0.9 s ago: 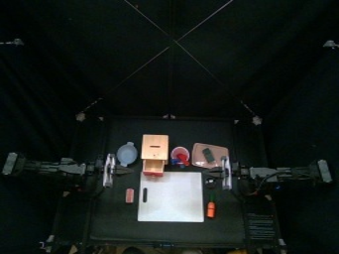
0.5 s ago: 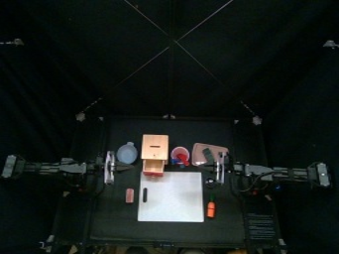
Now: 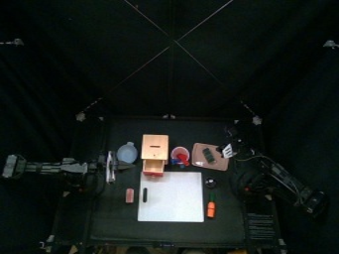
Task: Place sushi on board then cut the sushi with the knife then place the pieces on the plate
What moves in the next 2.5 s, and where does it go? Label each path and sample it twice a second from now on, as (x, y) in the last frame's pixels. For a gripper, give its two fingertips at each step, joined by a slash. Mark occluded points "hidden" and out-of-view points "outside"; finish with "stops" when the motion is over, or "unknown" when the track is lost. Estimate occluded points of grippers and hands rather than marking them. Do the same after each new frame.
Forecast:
right gripper: (215, 148)/(216, 150) (209, 153)/(211, 156) (204, 153)/(209, 160) stops

